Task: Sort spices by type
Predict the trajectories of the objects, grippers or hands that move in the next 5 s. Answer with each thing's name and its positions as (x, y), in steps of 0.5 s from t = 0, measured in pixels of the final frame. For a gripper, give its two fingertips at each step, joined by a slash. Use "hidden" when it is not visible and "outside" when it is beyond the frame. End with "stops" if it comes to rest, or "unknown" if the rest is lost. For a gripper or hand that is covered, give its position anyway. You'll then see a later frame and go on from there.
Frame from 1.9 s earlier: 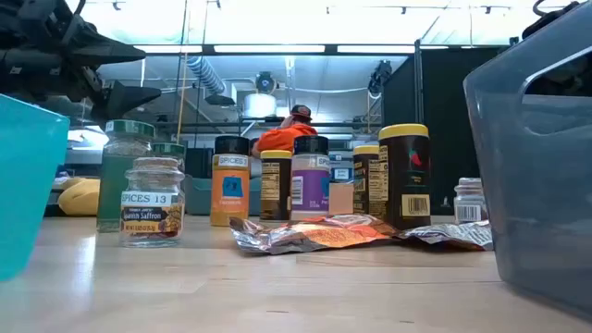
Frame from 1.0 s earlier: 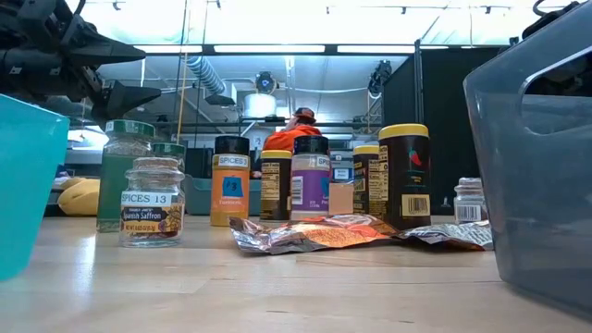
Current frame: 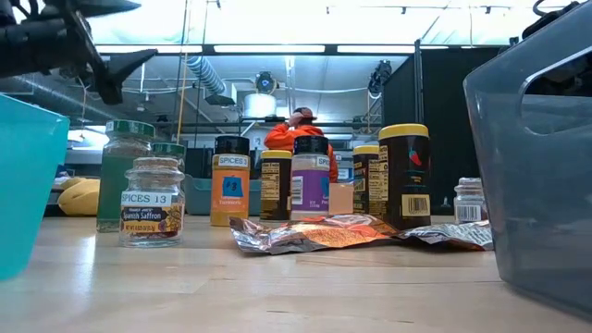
small green-lidded spice jar: (166, 182) (166, 182) (166, 182) (166, 182) (166, 182) (166, 182) (166, 182) (166, 182) (176, 171) (187, 157) (201, 124)
robot's left gripper: (157, 47)/(140, 2) (141, 7)/outside (147, 32)/outside outside (174, 0)/outside (170, 81)/(174, 69) (171, 125)/(173, 122) (169, 152)/(172, 153) (169, 166)/(173, 167) (178, 165)/(180, 164) (202, 109)/(206, 102)
robot's right gripper: (500, 57)/(473, 76) (496, 59)/(470, 77) (483, 37)/(463, 63) outside outside outside (488, 8)/(487, 22) stops

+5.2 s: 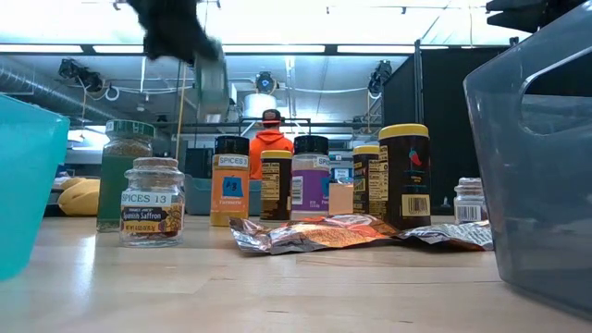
small green-lidded spice jar: (211, 81) (150, 5) (5, 14) hidden hidden hidden hidden hidden hidden hidden hidden
robot's left gripper: (209, 66)/(214, 54) outside outside outside outside outside outside outside outside outside outside
robot's right gripper: (487, 12)/(488, 25) (488, 21)/(488, 33) (488, 21)/(488, 33) (487, 25)/(490, 36) (487, 30)/(491, 40) (488, 32)/(492, 43) (488, 35)/(493, 46) (488, 38)/(493, 48) stops

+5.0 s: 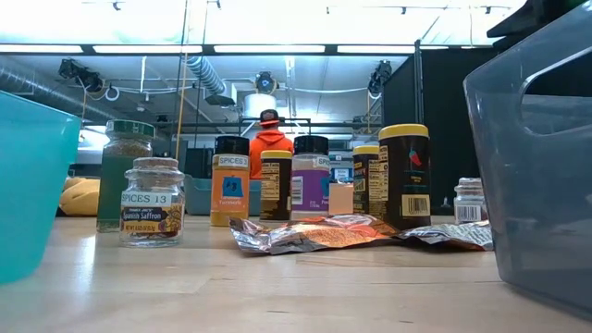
tall green-lidded spice jar: (126, 176) (126, 176) (126, 176) (126, 176) (126, 176) (126, 176) (126, 176) (126, 176) (128, 175) (139, 154) (148, 85)
robot's left gripper: outside outside outside outside outside (113, 65)/(130, 55) (138, 100)/(145, 96) (136, 125)/(141, 123) (132, 152)/(134, 153) (139, 150)/(140, 149) (150, 84)/(154, 72)

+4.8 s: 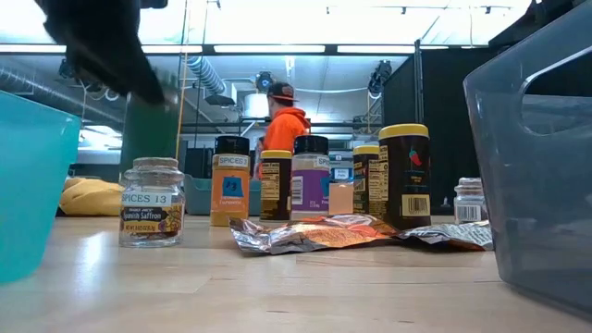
tall green-lidded spice jar: (150, 128) (145, 0) hidden hidden hidden hidden hidden hidden hidden hidden hidden
robot's left gripper: (154, 109)/(158, 99) outside outside outside outside outside outside outside outside outside outside
robot's right gripper: (491, 50)/(497, 60) (491, 50)/(497, 60) (490, 49)/(498, 61) (490, 48)/(498, 62) (490, 47)/(498, 63) (490, 47)/(498, 63) (490, 48)/(498, 63) (492, 52)/(499, 67) (492, 54)/(500, 68) (491, 46)/(496, 63) (472, 35)/(477, 56)

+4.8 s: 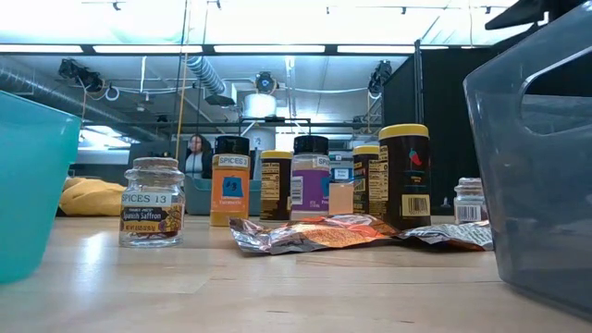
yellow-lidded chili powder bottle: (404, 178) (404, 178) (404, 178) (404, 175) (403, 170) (402, 165) (412, 29) (485, 0) (560, 0) (590, 19) (587, 42)
robot's right gripper: (486, 32)/(491, 53) (438, 53)/(441, 70) (413, 84)/(398, 99) (396, 111)/(373, 125) (388, 158)/(369, 167) (377, 149)/(368, 160) outside outside outside outside outside

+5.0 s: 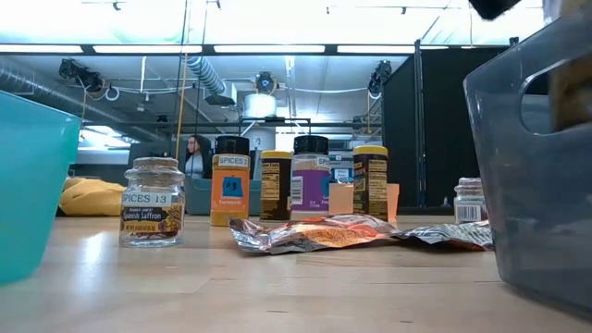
yellow-lidded chili powder bottle: (587, 42) (562, 44) (540, 49) (538, 62) (555, 93) (555, 102) (561, 199) stops
translucent gray plastic bin: (550, 171) (547, 170) (542, 169) (534, 168) (529, 166) stops
robot's right gripper: outside outside/(440, 50) outside/(429, 67) outside/(426, 70) outside/(430, 76) outside/(408, 66) outside/(479, 62) outside/(500, 9) outside/(511, 80) outside/(501, 129) outside/(463, 217)

